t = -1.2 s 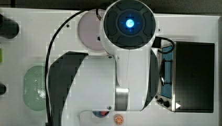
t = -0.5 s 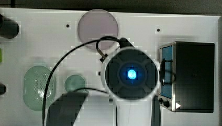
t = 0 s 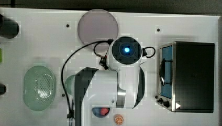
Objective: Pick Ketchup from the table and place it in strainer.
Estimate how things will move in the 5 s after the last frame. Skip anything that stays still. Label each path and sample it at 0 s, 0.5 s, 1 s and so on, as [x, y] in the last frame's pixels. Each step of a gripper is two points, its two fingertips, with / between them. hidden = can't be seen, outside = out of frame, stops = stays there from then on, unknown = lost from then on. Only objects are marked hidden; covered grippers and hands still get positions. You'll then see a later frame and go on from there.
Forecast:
red ketchup bottle: [108, 69] [108, 69] [108, 69] hidden [109, 70] [102, 66] [79, 65] [54, 74] [35, 84] [40, 85] [42, 86]
gripper: [125, 73]/[107, 66] [122, 67]/[105, 67] [118, 64]/[103, 65] [116, 73]/[105, 75] [117, 70]/[107, 71] [114, 72]/[101, 74] [87, 64]/[74, 66] [49, 78]/[36, 79] [36, 87]/[24, 86] [42, 88]/[26, 85] [45, 85]/[28, 81]

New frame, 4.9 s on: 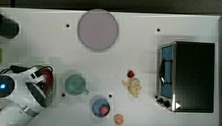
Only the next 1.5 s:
gripper: [42, 85]/[25, 82] [52, 78]/[34, 70] [82, 69]/[64, 53] [127, 68]/[110, 47]

